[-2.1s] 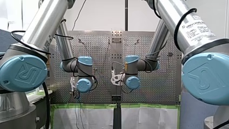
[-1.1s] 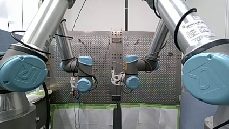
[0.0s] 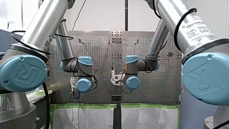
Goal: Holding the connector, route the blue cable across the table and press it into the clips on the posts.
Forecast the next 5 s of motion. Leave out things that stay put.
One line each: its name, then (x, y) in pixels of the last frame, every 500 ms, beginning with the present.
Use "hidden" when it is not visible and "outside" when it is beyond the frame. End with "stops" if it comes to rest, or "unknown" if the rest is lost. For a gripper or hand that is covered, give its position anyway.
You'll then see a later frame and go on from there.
blue cable with connector: (79, 108) (79, 108) (78, 108) (79, 109) (78, 110) (79, 110) (78, 110) (79, 108) (78, 105) (77, 101) (76, 96)
robot's left gripper: (93, 78) (93, 78) (93, 78) (93, 78) (93, 82) (93, 82) (93, 82) (94, 78) (89, 75) (86, 69) (81, 62)
robot's right gripper: (122, 77) (122, 77) (122, 77) (122, 77) (122, 76) (120, 78) (119, 89) (116, 87) (113, 79) (108, 65) (105, 58)

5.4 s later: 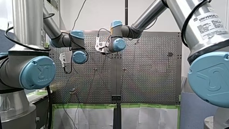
blue cable with connector: (76, 93) (76, 91) (75, 90) (74, 88) (74, 87) (73, 87) (73, 88) (74, 88) (74, 88) (74, 87) (74, 86)
robot's left gripper: (80, 54) (78, 50) (77, 46) (76, 41) (74, 40) (72, 41) (71, 40) (73, 42) (74, 45) (73, 46) (71, 46)
robot's right gripper: (103, 52) (101, 46) (99, 43) (98, 38) (95, 38) (93, 40) (92, 40) (94, 38) (96, 41) (99, 42) (100, 41)

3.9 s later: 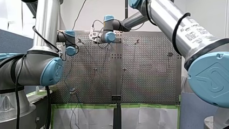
blue cable with connector: (74, 88) (74, 87) (74, 86) (74, 86) (75, 85) (75, 84) (75, 84) stops
robot's left gripper: (74, 45) (73, 45) (71, 47) (68, 46) (67, 48) (70, 48) (76, 47) (84, 42) (87, 40) (87, 37) (87, 39)
robot's right gripper: (95, 41) (98, 42) (100, 41) (100, 41) (101, 41) (101, 41) (101, 41) stops

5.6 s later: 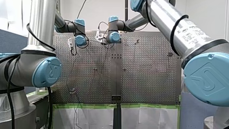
robot's left gripper: (85, 41) (86, 41) (85, 44) (86, 45) (86, 56) (86, 67) (89, 69) (88, 69) (88, 70) (88, 69) (87, 68)
robot's right gripper: (102, 42) (102, 42) (101, 43) (102, 50) (104, 56) (104, 63) (106, 67) (104, 67) (105, 67) (107, 67) (109, 67)

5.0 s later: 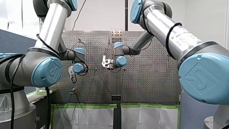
blue cable with connector: (77, 82) (78, 82) (78, 81) (78, 81) (78, 81) (79, 81) (79, 81) (79, 81) (79, 81) (79, 80) (82, 75)
robot's left gripper: (87, 68) (87, 70) (90, 73) (92, 69) (98, 66) (101, 69) (103, 67) (104, 70) (103, 70) (103, 64) (103, 56)
robot's right gripper: (109, 67) (110, 67) (112, 68) (112, 69) (113, 69) (114, 69) (114, 69) (115, 68) (115, 67) (115, 61) (115, 54)

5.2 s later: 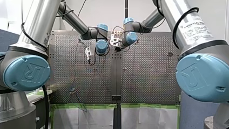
blue cable with connector: (83, 73) (85, 68) (86, 67) (86, 67) (86, 67) (87, 66) (87, 66) stops
robot's left gripper: (102, 51) (101, 41) (101, 44) (103, 42) (103, 43) (101, 44) (102, 44) (101, 44) (101, 44) (105, 40) (113, 34)
robot's right gripper: (116, 49) (118, 39) (118, 37) (118, 39) (120, 39) (123, 40) (125, 43) (125, 41) (126, 41) (127, 41) (127, 41)

